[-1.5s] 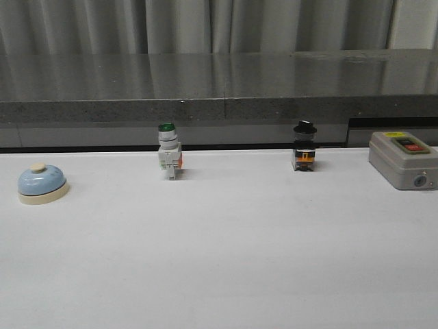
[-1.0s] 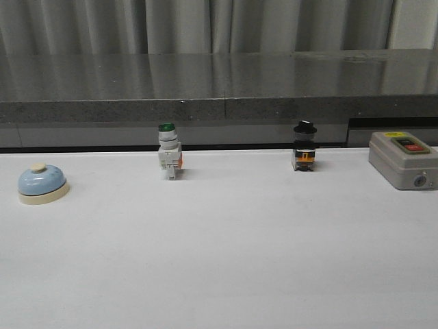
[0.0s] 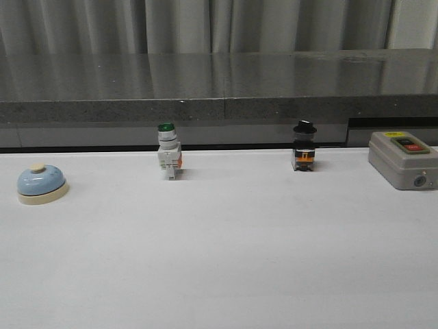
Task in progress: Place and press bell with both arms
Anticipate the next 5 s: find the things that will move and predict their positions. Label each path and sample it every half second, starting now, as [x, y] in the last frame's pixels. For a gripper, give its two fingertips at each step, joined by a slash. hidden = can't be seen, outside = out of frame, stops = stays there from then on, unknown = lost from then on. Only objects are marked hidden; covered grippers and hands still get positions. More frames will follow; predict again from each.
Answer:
blue bell with cream base: [42, 184] [42, 184] [42, 184] [42, 184] [42, 184] [52, 180] [102, 173] [154, 194] [196, 210] stops
robot's left gripper: outside outside outside/[1, 89] [10, 150]/[56, 148] [22, 187]/[65, 185] [32, 175]/[63, 174] [109, 175]/[138, 178] [183, 190]/[213, 198] [185, 186]/[220, 195] [163, 121]/[164, 121] [25, 63]/[25, 63]

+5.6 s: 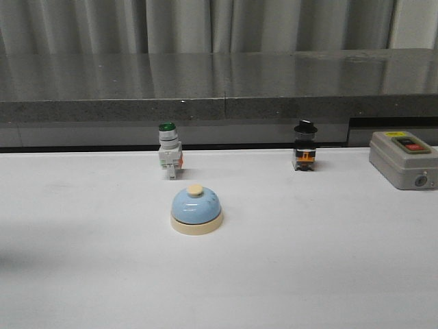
robot's right gripper: outside outside outside outside outside outside outside outside outside [318, 48]/[318, 48] [206, 118]/[206, 118]

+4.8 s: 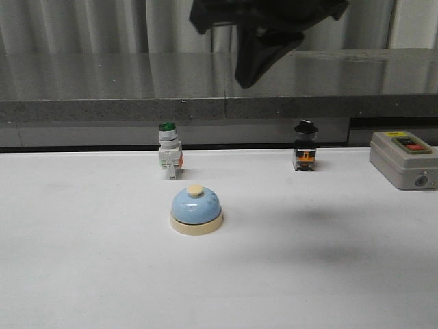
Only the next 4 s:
robot's right gripper: [236, 87]/[236, 87] [194, 162]/[194, 162] [191, 188]/[191, 188] [269, 102]/[269, 102] [415, 88]/[415, 88] outside outside stops

